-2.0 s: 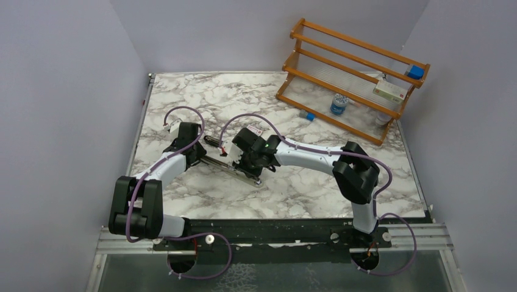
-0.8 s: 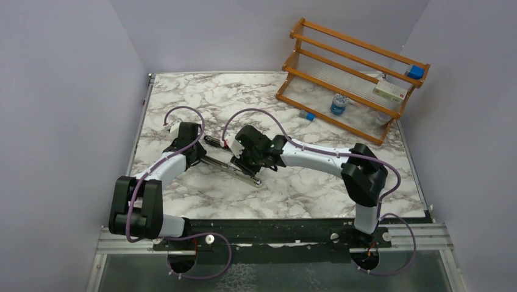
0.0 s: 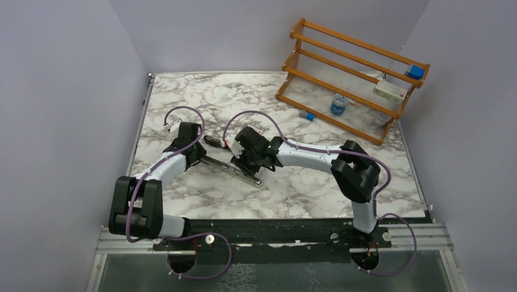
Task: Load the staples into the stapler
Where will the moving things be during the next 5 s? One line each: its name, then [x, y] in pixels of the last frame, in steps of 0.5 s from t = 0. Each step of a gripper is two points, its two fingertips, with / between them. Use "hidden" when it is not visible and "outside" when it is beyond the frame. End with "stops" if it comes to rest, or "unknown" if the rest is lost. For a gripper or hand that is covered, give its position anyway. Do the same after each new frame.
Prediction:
robot's right gripper: [244, 173]/[247, 167] [246, 174]/[249, 168] [253, 179]/[256, 173] [254, 173]/[258, 167] [283, 151]/[289, 148] [290, 152]/[293, 151] [290, 153]/[293, 152] [291, 154]/[294, 153] stops

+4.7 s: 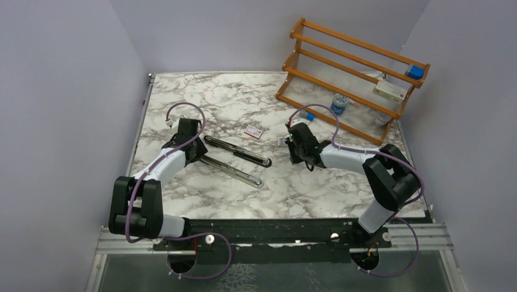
silver staple strip: [292, 161] [292, 161] hidden hidden hidden hidden hidden hidden [267, 163] [261, 162] [256, 161]
robot's right gripper: [293, 156]/[294, 155] [293, 153]/[294, 152] [285, 157]/[286, 157] [277, 171]/[279, 170] [277, 174]/[283, 170] [279, 175]/[283, 172] [276, 176]/[280, 173] [277, 174]/[279, 173] [272, 163]/[274, 162] [259, 161]/[261, 159] [258, 165]/[259, 163]

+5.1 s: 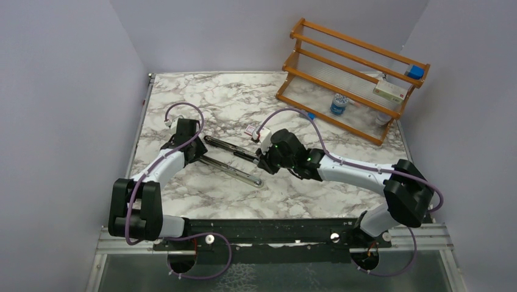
silver staple strip: [256, 161] [256, 163] [252, 164] [247, 166] [242, 168] [239, 169] stops
robot's right gripper: [258, 165]/[259, 163] [258, 167]/[260, 165] [256, 167]/[257, 165] [248, 168]/[248, 166] [246, 174]/[247, 172] [246, 173]/[246, 171] [245, 173]/[246, 172] stops

